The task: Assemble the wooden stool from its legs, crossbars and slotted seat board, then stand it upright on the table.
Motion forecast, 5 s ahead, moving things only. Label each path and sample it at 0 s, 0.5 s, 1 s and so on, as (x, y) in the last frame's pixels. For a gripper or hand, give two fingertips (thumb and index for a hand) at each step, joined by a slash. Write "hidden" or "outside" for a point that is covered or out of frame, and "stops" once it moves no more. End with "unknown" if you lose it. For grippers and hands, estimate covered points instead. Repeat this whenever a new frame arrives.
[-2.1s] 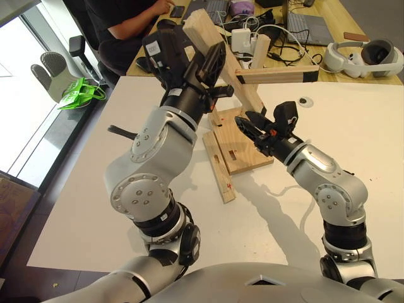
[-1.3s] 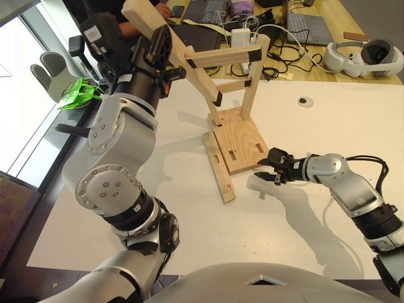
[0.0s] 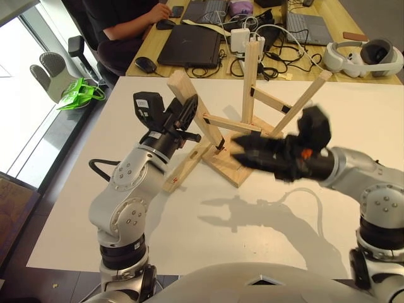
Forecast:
wooden stool seat with attached legs: (259, 123) (259, 123) (259, 124) (265, 124) (271, 124) (276, 123) stops
wooden leg with crossbar: (207, 115) (213, 121) (215, 129) (221, 128) (226, 126) (232, 124) (232, 124) (229, 120) stops
left gripper: (179, 97)/(196, 95) (190, 101)/(207, 103) (194, 110)/(210, 114) (201, 101)/(217, 107) (208, 92)/(224, 100) (215, 83)/(230, 92) outside (218, 88)/(241, 93) (204, 105)/(225, 110) (179, 134)/(199, 138) (179, 154)/(197, 160)
right gripper: (230, 155)/(232, 139) (301, 3)/(313, 8) (303, 8)/(315, 11) (299, 15)/(311, 17) (295, 21)/(307, 24) (291, 27)/(304, 30) (290, 24)/(303, 27) (295, 22)/(308, 25) (285, 79)/(294, 77) (261, 176)/(266, 165) (234, 202)/(238, 189)
human hand: (167, 18)/(172, 12) (172, 14)/(182, 7) (170, 10)/(179, 2) (171, 11)/(180, 3) (173, 11)/(182, 5) (174, 11)/(183, 6) outside (172, 10)/(180, 3) (172, 11)/(181, 4) stops

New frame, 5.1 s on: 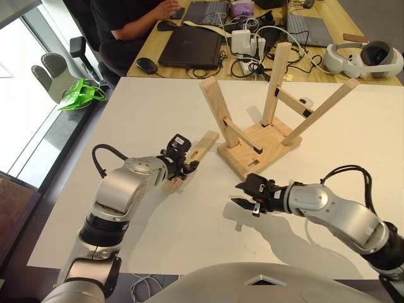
wooden leg with crossbar: (227, 118) (229, 117) (239, 117) stops
slotted wooden leg marked 4: (190, 161) (190, 161) (186, 154) (140, 99) (169, 34) (221, 28) (237, 33) (276, 20) (328, 1) hidden (357, 114)
left gripper: (181, 157)/(199, 162) (179, 161)/(193, 167) (173, 160)/(187, 166) (127, 117)/(144, 123) (150, 46)/(175, 62) (198, 33)/(220, 58) (212, 37)/(231, 64) (182, 23)/(209, 50) (140, 4)/(178, 32) (149, 59)/(177, 63) (155, 60)/(183, 62)
right gripper: (230, 199)/(235, 187) (234, 187)/(237, 176) (228, 159)/(234, 151) (229, 92)/(244, 92) (235, 20)/(254, 20) (246, 0)/(266, 0) (269, 0)/(289, 0) outside outside outside (369, 109)/(378, 103)
human hand: (173, 13)/(181, 7) (173, 13)/(181, 8) (175, 14)/(183, 8) (175, 13)/(183, 8) (172, 13)/(179, 6) (172, 13)/(180, 7) (173, 13)/(182, 8) (168, 11)/(176, 5) (161, 8)/(169, 2) (166, 11)/(173, 5) (164, 21)/(172, 16)

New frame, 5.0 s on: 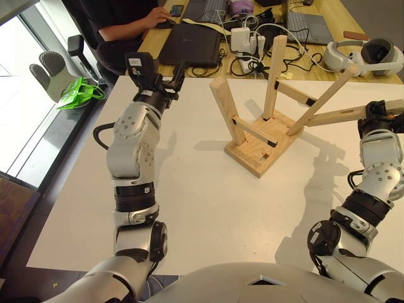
wooden stool seat with attached legs: (278, 116) (250, 117) (242, 117) (239, 117) (229, 118) (222, 119) (222, 119) (217, 122) (211, 126) (197, 129) (185, 134)
wooden leg with crossbar: (237, 117) (209, 126) (211, 133) (221, 140) (223, 143) (224, 145) (224, 145) (227, 148) (223, 152) (214, 155) (211, 158)
slotted wooden leg marked 4: (357, 114) (315, 110) (314, 105) (323, 99) (306, 93) (294, 98) (292, 120) (282, 123) (274, 125) (258, 122) (247, 122)
left gripper: (155, 60)/(183, 62) (154, 63)/(181, 65) (164, 72)/(190, 72) (176, 82)/(201, 81) (166, 80)/(191, 78) (159, 76)/(184, 74) (156, 69)/(183, 68) (155, 73)/(183, 71) (152, 100)/(178, 95) (150, 106)/(175, 100) (149, 107)/(174, 101)
right gripper: (369, 109)/(378, 103) (330, 106)/(337, 99) (327, 98)/(334, 92) (334, 88)/(340, 85) (316, 76)/(326, 75) (303, 79)/(315, 79) (298, 102)/(310, 102) (282, 108)/(293, 107) (271, 111)/(283, 110) (252, 111)/(264, 108) (240, 112)/(252, 108)
human hand: (164, 21)/(172, 17) (167, 27)/(174, 21) (168, 28)/(175, 22) (169, 28)/(175, 23) (169, 28)/(176, 23) (170, 28)/(177, 23) (170, 28)/(176, 23) (169, 29)/(176, 24) (169, 32)/(176, 27) stops

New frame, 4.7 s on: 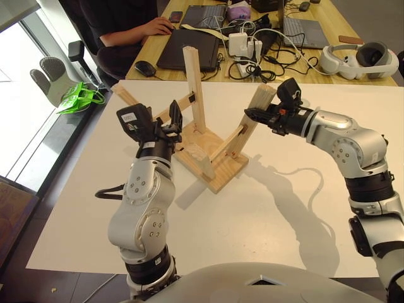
wooden stool seat with attached legs: (191, 131) (182, 134) (177, 134) (180, 132) (179, 132) (175, 129) (173, 128) (173, 128) (197, 111) (221, 110) (234, 112)
wooden leg with crossbar: (210, 157) (211, 159) (214, 159) (224, 155) (220, 155) (224, 147) (226, 143) (226, 143) (222, 132) stops
slotted wooden leg marked 4: (251, 121) (244, 122) (239, 119) (244, 113) (241, 114) (237, 105) (235, 103) (234, 102) (252, 103) (270, 114) (280, 123)
left gripper: (149, 106)/(175, 100) (156, 114)/(181, 109) (185, 142)/(208, 146) (188, 152)/(208, 157) (186, 148)/(206, 152) (179, 127)/(201, 130) (179, 115)/(202, 117) (186, 111)/(210, 114) (165, 94)/(192, 92) (147, 88)/(175, 83) (129, 93)/(158, 87)
right gripper: (244, 111)/(256, 107) (236, 112)/(249, 108) (229, 113)/(243, 105) (234, 117)/(250, 105) (234, 125)/(250, 112) (244, 112)/(257, 105) (249, 74)/(258, 68) (233, 80)/(246, 73) (254, 80)/(266, 75) (273, 95)/(286, 94) (283, 107)/(297, 109)

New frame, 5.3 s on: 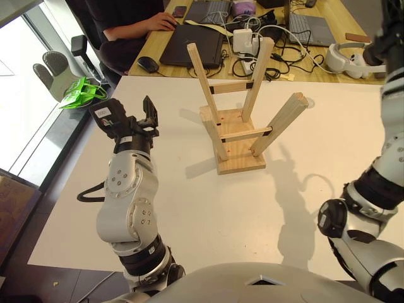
wooden stool seat with attached legs: (235, 112) (234, 112) (233, 113) (233, 113) (233, 114) (234, 114) (237, 113) (242, 112) (246, 110) (246, 110) (259, 108)
wooden leg with crossbar: (223, 133) (222, 134) (222, 134) (221, 133) (221, 134) (221, 135) (239, 133) (269, 128) (287, 126) (287, 126) (295, 128)
slotted wooden leg marked 4: (280, 123) (278, 123) (277, 123) (277, 123) (277, 124) (278, 126) (288, 118) (302, 103) (311, 95) (311, 95) (319, 97)
left gripper: (118, 102)/(147, 95) (146, 120)/(165, 119) (147, 107)/(165, 106) (148, 95)/(165, 93) (167, 87)/(182, 86) (212, 88)/(224, 90) (207, 80)/(218, 83) (168, 67)/(180, 66) (145, 59)/(157, 57) (145, 61)/(157, 59) (148, 61)/(160, 59)
right gripper: outside (327, 115)/(338, 116) (329, 84)/(341, 87) (330, 54)/(344, 59) (318, 46)/(331, 50) (285, 74)/(297, 73) (282, 78)/(296, 72) (299, 67)/(318, 56) (311, 51)/(332, 34) (291, 108)/(307, 92) (286, 123)/(301, 113)

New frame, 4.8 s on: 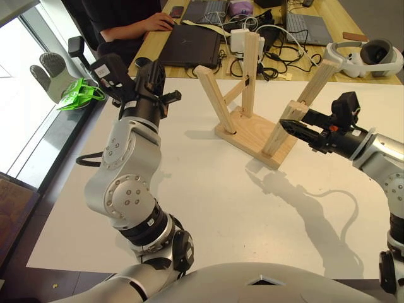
wooden stool seat with attached legs: (246, 110) (279, 104) (312, 97) (312, 97) (312, 97) (312, 97) (310, 93) (309, 83) (279, 68) (248, 67) (242, 73)
wooden leg with crossbar: (287, 126) (308, 131) (330, 136) (330, 136) (330, 136) (330, 136) (326, 132) (319, 124) (273, 117) (230, 119) (220, 123)
slotted wooden leg marked 4: (311, 95) (331, 100) (352, 105) (352, 105) (352, 105) (352, 105) (349, 101) (347, 93) (309, 101) (270, 118) (261, 125)
left gripper: (148, 62)/(159, 59) (149, 61)/(160, 58) (150, 59)/(162, 56) (148, 59)/(160, 55) (145, 60)/(157, 57) (153, 60)/(165, 58) (165, 62)/(177, 59) (165, 60)/(177, 57) (161, 56)/(173, 53) (159, 57)/(171, 53) (168, 93)/(179, 91)
right gripper: (280, 121)/(294, 111) (296, 126)/(312, 115) (313, 131)/(330, 119) (301, 109)/(311, 107) (314, 108)/(322, 106) (324, 105)/(332, 102) (314, 95)/(322, 93) (309, 81)/(316, 78) (292, 85)/(302, 83) (266, 103)/(279, 96) (283, 103)/(302, 100)

